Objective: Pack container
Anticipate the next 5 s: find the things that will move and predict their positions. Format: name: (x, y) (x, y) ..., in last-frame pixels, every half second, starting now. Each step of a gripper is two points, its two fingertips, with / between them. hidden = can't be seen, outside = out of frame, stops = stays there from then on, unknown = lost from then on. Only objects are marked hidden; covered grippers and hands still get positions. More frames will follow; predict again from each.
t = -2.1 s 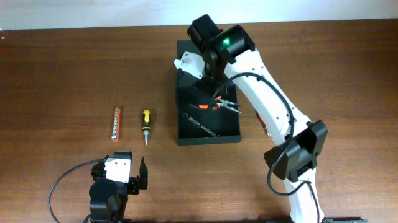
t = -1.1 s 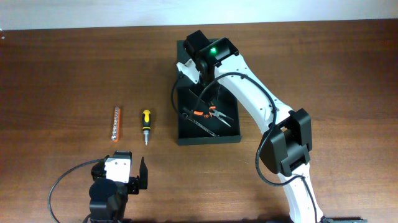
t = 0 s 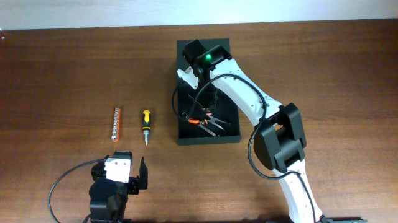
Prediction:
robot's right gripper: (202, 104)/(205, 101) (198, 108)/(209, 97) (233, 61)/(263, 49) (273, 57)/(308, 56) (266, 98)/(296, 97) (260, 118)/(288, 117) (259, 121)/(286, 121) (258, 120)/(285, 119) (255, 121)/(282, 120) (261, 111)/(289, 111) (276, 96)/(305, 100)

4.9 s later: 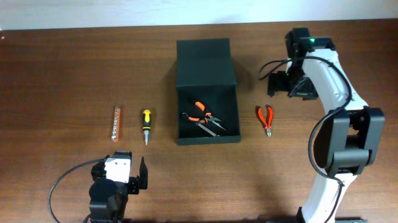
robot's right gripper: (272, 95)/(301, 99) (272, 106)/(300, 110) (267, 109)/(294, 115) (266, 114)/(293, 121) (266, 113)/(293, 120) (267, 117)/(293, 123) (269, 117)/(291, 122) (270, 118)/(289, 122) (268, 117)/(290, 123) (261, 118)/(283, 123) (264, 119)/(280, 123)

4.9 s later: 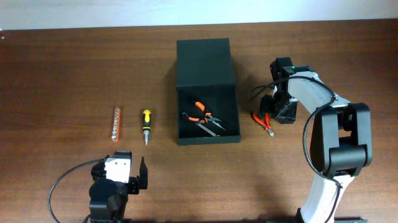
small red-handled cutters: (264, 122) (265, 122) (266, 121) (267, 121) (268, 121) (270, 117) (273, 97) (263, 71) (231, 85) (222, 100) (216, 101)
robot's right gripper: (263, 119)/(280, 123) (267, 120)/(276, 122) (269, 120)/(274, 121) (270, 121)/(273, 121) (271, 121)/(273, 121) (273, 119)/(273, 119) (278, 96)/(278, 96) (270, 64)/(270, 64) (230, 80)/(230, 80) (223, 95)/(223, 95) (217, 92)/(217, 92)

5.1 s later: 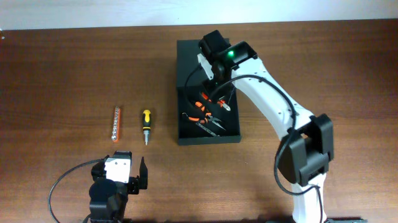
small red-handled cutters: (215, 101) (215, 108) (214, 112) stops
robot's left gripper: (110, 158)/(142, 160) (110, 158)/(142, 160) (110, 158)/(142, 160) (110, 158)/(142, 160) (110, 158)/(142, 160) (110, 158)/(142, 160) (108, 152)/(141, 154) (102, 140)/(138, 144) (109, 100)/(145, 106) (116, 101)/(150, 105) (124, 111)/(154, 108)
robot's right gripper: (216, 94)/(217, 94) (216, 102)/(217, 101) (216, 110)/(218, 108) (211, 113)/(221, 107) (202, 90)/(217, 82) (256, 36)/(292, 30) (344, 35)/(382, 45) (350, 61)/(384, 76) (352, 65)/(385, 77) (350, 71)/(383, 83) (350, 71)/(384, 83)

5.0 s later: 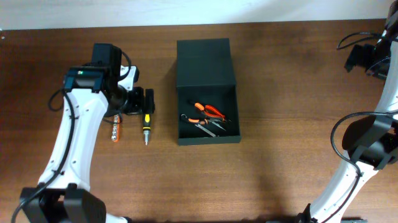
robot's left gripper: (124, 111)/(154, 108) (128, 111)/(158, 108) (133, 118)/(160, 114) (131, 118)/(159, 113) (131, 117)/(159, 113) (138, 113)/(167, 113) (136, 118)/(164, 116) (133, 119)/(160, 116) (134, 121)/(161, 119) (134, 122)/(161, 119) (134, 126)/(161, 124)

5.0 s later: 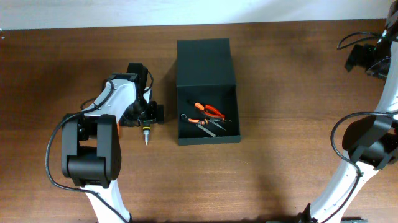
robot's left gripper: (134, 126)/(161, 124) (134, 126)/(161, 124) (134, 127)/(161, 124) (134, 127)/(161, 124) (134, 127)/(161, 124) (136, 126)/(157, 125) (140, 125)/(154, 124) (142, 125)/(152, 124) stops

